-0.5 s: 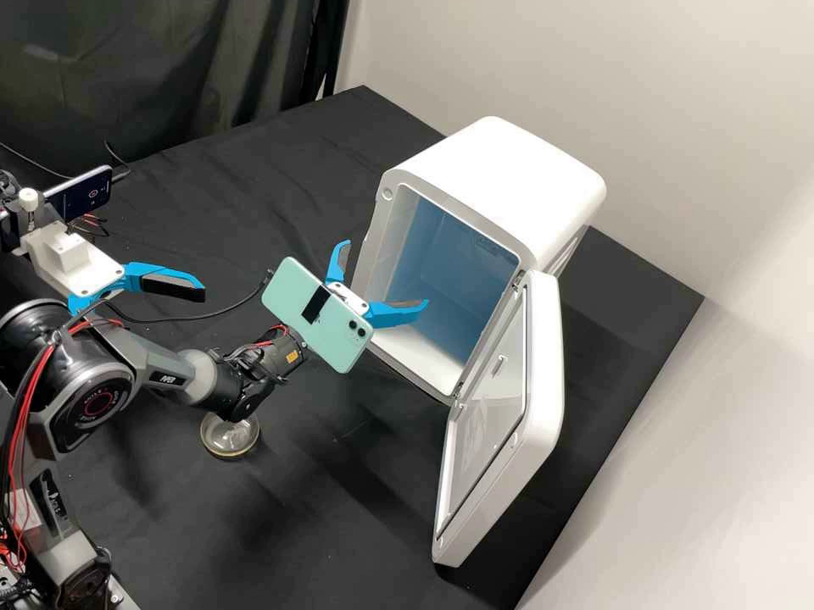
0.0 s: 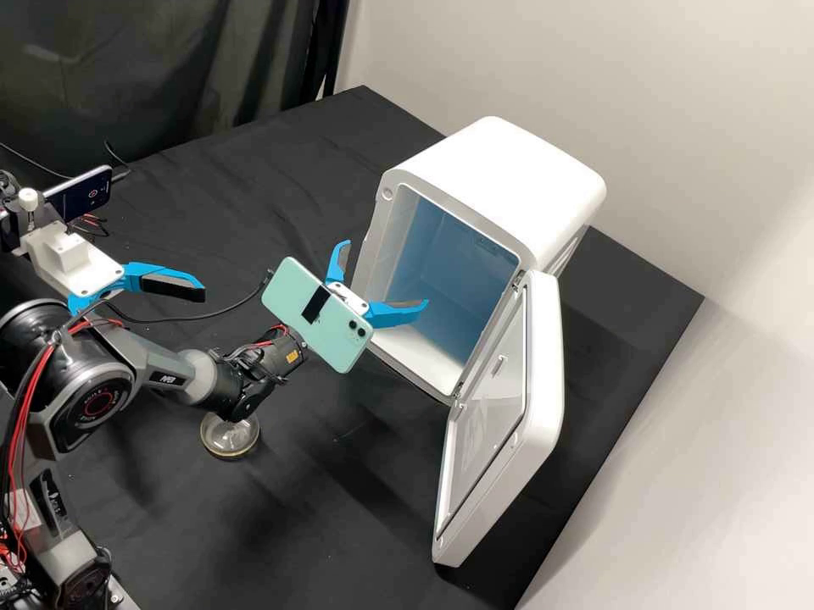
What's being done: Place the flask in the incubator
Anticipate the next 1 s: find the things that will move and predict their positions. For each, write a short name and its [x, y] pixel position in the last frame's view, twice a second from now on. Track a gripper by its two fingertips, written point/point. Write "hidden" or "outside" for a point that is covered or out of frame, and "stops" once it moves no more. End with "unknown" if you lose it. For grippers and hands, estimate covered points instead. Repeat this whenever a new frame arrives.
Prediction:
robot's left gripper: [91, 351]/[192, 287] [86, 325]/[184, 267] [76, 327]/[176, 270]

